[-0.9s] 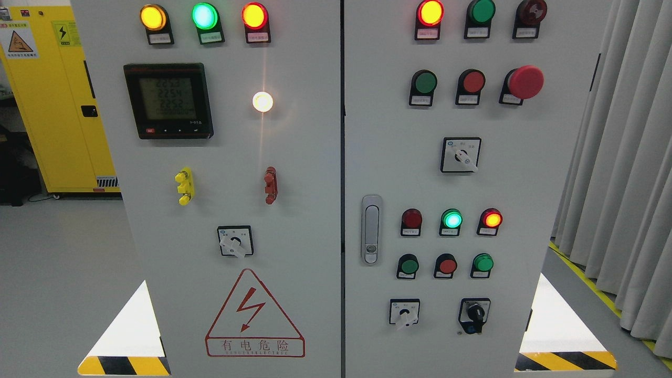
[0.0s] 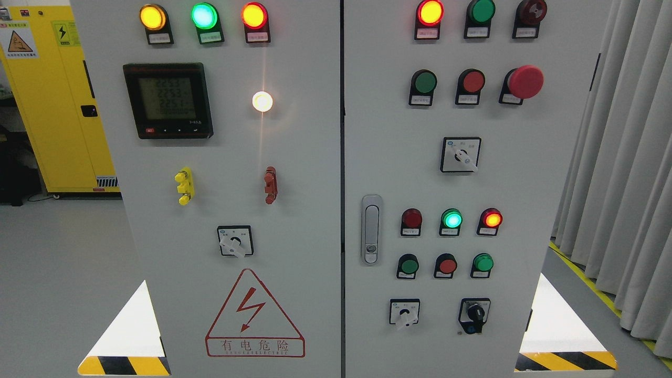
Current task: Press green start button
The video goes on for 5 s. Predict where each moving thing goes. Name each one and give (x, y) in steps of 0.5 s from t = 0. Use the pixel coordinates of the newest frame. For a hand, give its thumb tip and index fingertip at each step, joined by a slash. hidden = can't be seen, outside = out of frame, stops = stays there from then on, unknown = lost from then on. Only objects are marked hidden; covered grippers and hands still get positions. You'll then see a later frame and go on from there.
five-fingered robot hand: outside outside outside outside outside outside outside (454, 377)/(433, 319) (449, 363)/(431, 298) (442, 349)/(426, 286) (435, 337)/(420, 278)

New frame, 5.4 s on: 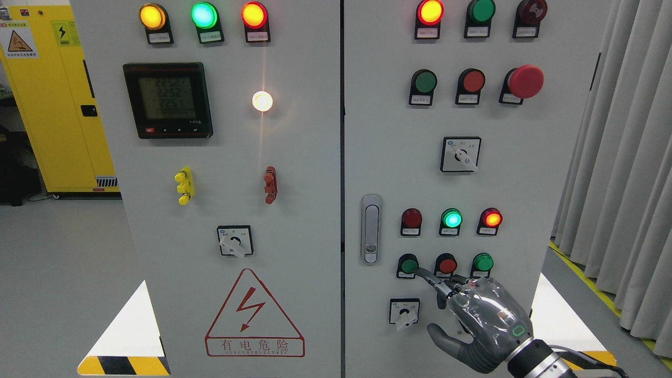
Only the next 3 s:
five-fingered robot hand: (429, 328)/(416, 271) (426, 323)/(414, 269) (425, 321)/(414, 269) (427, 321)/(414, 270) (415, 342)/(400, 291) (406, 367)/(389, 320) (405, 377)/(387, 335)

